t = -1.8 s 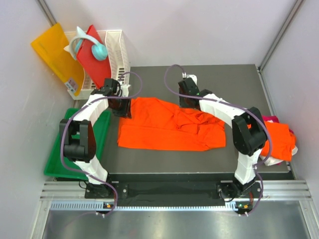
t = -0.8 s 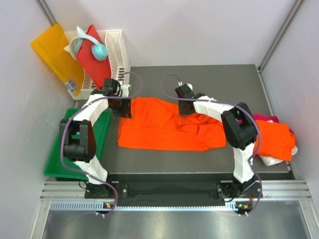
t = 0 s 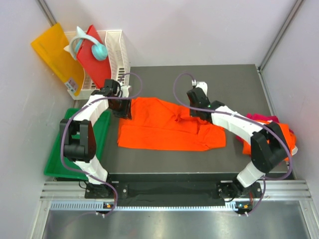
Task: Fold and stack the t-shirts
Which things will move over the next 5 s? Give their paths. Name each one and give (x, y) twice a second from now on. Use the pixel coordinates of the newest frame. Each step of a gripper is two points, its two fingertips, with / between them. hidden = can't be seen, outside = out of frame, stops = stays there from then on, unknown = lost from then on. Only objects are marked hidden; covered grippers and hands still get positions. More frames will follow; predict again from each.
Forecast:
robot's right gripper: (194, 111)/(194, 111) (193, 129)/(198, 129) (189, 119)/(196, 119) (193, 125)/(200, 125) (194, 126)/(198, 126) (195, 126)/(196, 126) (200, 110)/(200, 110) (204, 119)/(204, 119) (202, 123)/(209, 123) (201, 120)/(206, 120) (204, 124)/(209, 124)

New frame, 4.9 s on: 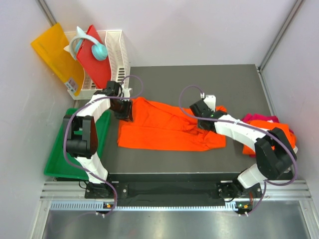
robot's left gripper: (129, 121)/(133, 121) (129, 121)/(133, 121) (120, 116)/(125, 116) (122, 103)/(128, 103) (124, 100)/(129, 100) (126, 101)/(126, 101) (126, 103)/(126, 103) (122, 91)/(122, 91) (122, 94)/(122, 94) (123, 96)/(123, 96) (128, 117)/(128, 117)
robot's right gripper: (203, 124)/(209, 124) (206, 125)/(206, 125) (205, 121)/(205, 121) (204, 119)/(205, 119) (205, 119)/(205, 119) (205, 120)/(205, 120) (204, 120)/(204, 120) (214, 94)/(214, 94) (215, 89)/(215, 89) (214, 84)/(214, 84) (215, 92)/(215, 92)

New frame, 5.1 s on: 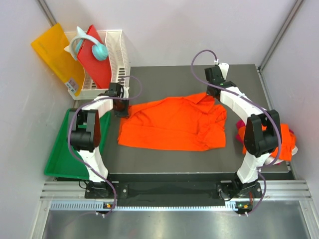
orange t-shirt: (173, 124) (173, 124) (173, 124) (173, 124) (172, 123) (171, 119) (170, 115) (170, 113) (170, 116) (170, 118) (169, 119)
robot's left gripper: (128, 117)/(128, 117) (124, 102)/(132, 102) (125, 112)/(132, 112) (128, 113)/(128, 113) (126, 101)/(126, 101) (122, 90)/(122, 90) (123, 87)/(123, 87) (123, 87)/(123, 87) (119, 88)/(119, 88) (117, 99)/(117, 99) (114, 102)/(114, 102)
robot's right gripper: (215, 92)/(215, 92) (214, 92)/(215, 92) (214, 92)/(215, 92) (214, 93)/(214, 93) (214, 93)/(214, 93) (216, 91)/(216, 91) (215, 74)/(215, 74) (211, 63)/(211, 63) (217, 73)/(217, 73) (219, 83)/(219, 83) (224, 93)/(225, 93)

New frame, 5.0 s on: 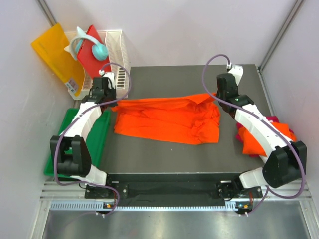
orange t-shirt: (169, 119) (169, 122) (169, 124) stops
robot's left gripper: (114, 102)/(114, 102) (115, 107)/(115, 107) (115, 111)/(115, 111) (115, 116)/(115, 116) (116, 120)/(116, 120) (113, 121)/(124, 122) (119, 103)/(128, 103) (124, 114)/(132, 114) (123, 115)/(131, 116) (121, 116)/(129, 117) (119, 104)/(128, 105)
robot's right gripper: (224, 93)/(225, 93) (226, 104)/(226, 104) (223, 118)/(223, 118) (220, 129)/(220, 129) (221, 136)/(221, 137) (213, 132)/(224, 135) (201, 109)/(209, 111) (208, 112)/(214, 114) (209, 116)/(215, 118) (214, 119)/(220, 121) (207, 94)/(215, 96)

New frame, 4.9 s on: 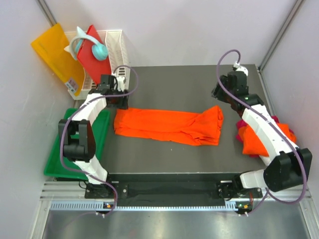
robot's left gripper: (118, 107)/(128, 108) (124, 101)/(132, 102) (129, 103)/(136, 105) (132, 104)/(132, 104) (131, 109)/(131, 109) (134, 121)/(134, 121) (139, 132)/(139, 132) (149, 149)/(149, 149) (163, 154)/(163, 154) (162, 143)/(163, 144) (145, 111)/(149, 114)
robot's right gripper: (212, 92)/(220, 95) (195, 137)/(202, 137) (194, 149)/(194, 149) (200, 154)/(200, 154) (203, 144)/(203, 144) (202, 129)/(202, 129) (203, 119)/(203, 119) (193, 105)/(193, 105) (181, 100)/(181, 100) (184, 94)/(187, 95) (183, 98)/(190, 98)

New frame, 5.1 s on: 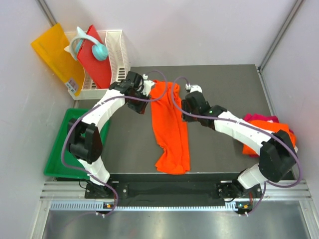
robot's left gripper: (139, 111)/(144, 113) (128, 109)/(133, 111) (134, 100)/(143, 104) (148, 105)/(154, 108) (157, 99)/(163, 102) (160, 96)/(165, 98) (158, 94)/(166, 97) (137, 89)/(149, 94) (124, 120)/(134, 124) (121, 120)/(132, 125) (134, 126)/(144, 131)
robot's right gripper: (183, 115)/(190, 115) (187, 112)/(194, 112) (179, 118)/(186, 117) (174, 149)/(178, 148) (167, 160)/(170, 158) (163, 168)/(166, 166) (162, 165)/(166, 162) (178, 118)/(185, 118) (183, 130)/(190, 129) (184, 121)/(190, 120) (185, 100)/(191, 100)

